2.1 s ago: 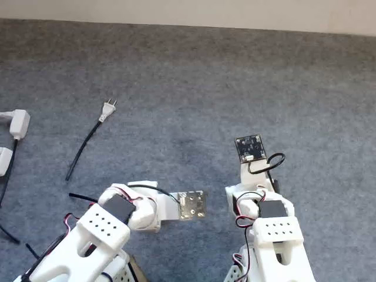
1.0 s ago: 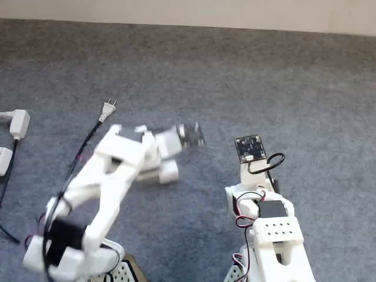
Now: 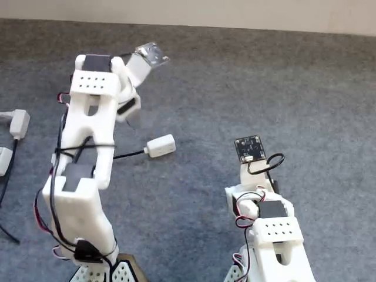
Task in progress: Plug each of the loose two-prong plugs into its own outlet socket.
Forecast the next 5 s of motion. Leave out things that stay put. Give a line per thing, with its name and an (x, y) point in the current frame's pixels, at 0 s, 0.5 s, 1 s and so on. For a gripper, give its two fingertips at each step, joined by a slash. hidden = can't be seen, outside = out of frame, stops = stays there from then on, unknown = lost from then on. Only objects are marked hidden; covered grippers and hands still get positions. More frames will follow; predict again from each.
white outlet socket: (160, 146) (160, 146) (159, 142) (159, 137) (158, 134) (150, 140) (155, 181) (158, 204) stops
left gripper: (134, 129)/(107, 106) (156, 156)/(139, 133) (156, 153)/(141, 132) (156, 151)/(144, 131) (156, 149)/(146, 131) (145, 154)/(138, 136) (148, 193)/(146, 174) (146, 208)/(144, 187) (126, 165)/(117, 145) (109, 119)/(94, 108) (133, 118)/(123, 111)

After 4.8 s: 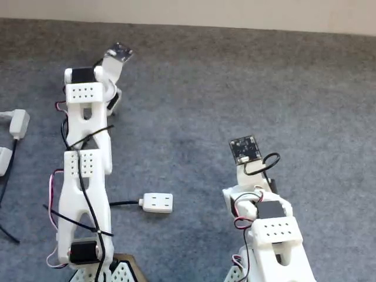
left gripper: (112, 116)/(102, 109) (164, 120)/(154, 113) (215, 178)/(213, 169) (201, 185)/(197, 173) (183, 184)/(175, 168) (150, 161)/(129, 141) (118, 196)/(100, 183) (101, 211)/(83, 200) stops
right gripper: (242, 196)/(248, 194) (242, 196)/(248, 194) (242, 197)/(248, 195) (231, 190)/(251, 182) (225, 181)/(260, 167) (233, 165)/(275, 151) (203, 175)/(223, 151) (177, 194)/(187, 166) (181, 201)/(185, 177) (184, 203)/(184, 185) (192, 205)/(192, 192)

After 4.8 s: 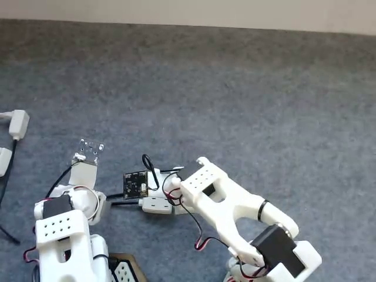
left gripper: (101, 211)/(83, 201) (101, 212)/(84, 201) (102, 212)/(85, 202) (102, 212)/(85, 202) (102, 213)/(85, 202) (102, 213)/(85, 202) (102, 213)/(85, 202) (102, 213)/(85, 202) (106, 203)/(74, 187) (130, 194)/(91, 171) (155, 185)/(108, 155)
right gripper: (185, 205)/(184, 192) (201, 204)/(203, 193) (209, 205)/(211, 194) (202, 211)/(203, 191) (198, 214)/(200, 191) (197, 208)/(200, 194) (198, 206)/(201, 196) (200, 207)/(203, 197) (190, 197)/(196, 189) (181, 172)/(189, 165) (173, 147)/(182, 141)

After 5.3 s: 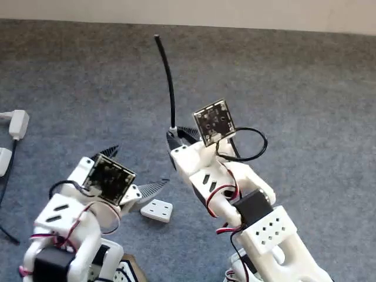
white two-prong plug: (175, 135) (166, 146) (162, 156) (165, 168) (169, 177) (163, 187) (155, 196) (159, 198) (161, 202) (158, 204) (161, 203)
left gripper: (169, 180)/(119, 146) (170, 177)/(124, 145) (167, 174)/(122, 142) (158, 167)/(111, 140) (148, 159)/(100, 137) (113, 140)/(63, 126) (63, 119)/(17, 113) (30, 117)/(1, 116) stops
right gripper: (167, 132)/(177, 127) (159, 144)/(170, 139) (157, 155)/(167, 150) (163, 169)/(171, 164) (167, 180)/(175, 174) (161, 189)/(170, 184) (151, 195)/(162, 194) (154, 196)/(166, 198) (156, 200)/(168, 202) (153, 203)/(165, 204) (156, 201)/(168, 203)

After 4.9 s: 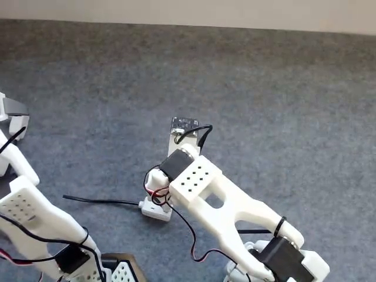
white two-prong plug: (162, 202) (159, 206) (159, 206) (161, 207) (168, 208) (168, 208) (168, 208) (168, 208) (168, 208) hidden hidden
left gripper: (29, 116)/(2, 116) (27, 116)/(2, 118) (27, 116)/(2, 118) (26, 116)/(2, 118) (26, 116)/(2, 118) (72, 125)/(30, 113) (113, 155)/(74, 135) (138, 195)/(116, 172) (154, 219)/(146, 201) (127, 203)/(118, 188) (90, 177)/(77, 165)
right gripper: (157, 200)/(169, 202) (153, 205)/(165, 207) (153, 205)/(165, 207) (150, 204)/(174, 205) (147, 202)/(191, 200) (169, 170)/(212, 169) (200, 171)/(234, 168) (225, 187)/(248, 181) (233, 196)/(246, 191) stops

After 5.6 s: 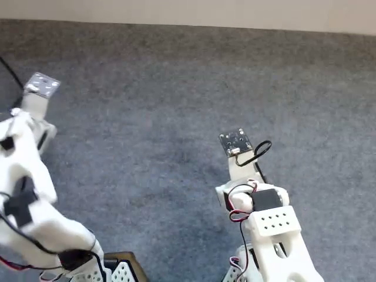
left gripper: (45, 146)/(28, 138) (42, 150)/(25, 142) (39, 120)/(16, 115) (78, 147)/(62, 143) (100, 176)/(91, 173) (107, 185)/(100, 182) stops
right gripper: (233, 196)/(244, 192) (233, 194)/(244, 191) (242, 181)/(252, 179) (243, 170)/(251, 169) (241, 177)/(248, 177) (240, 185)/(247, 185) (240, 193)/(247, 193) stops

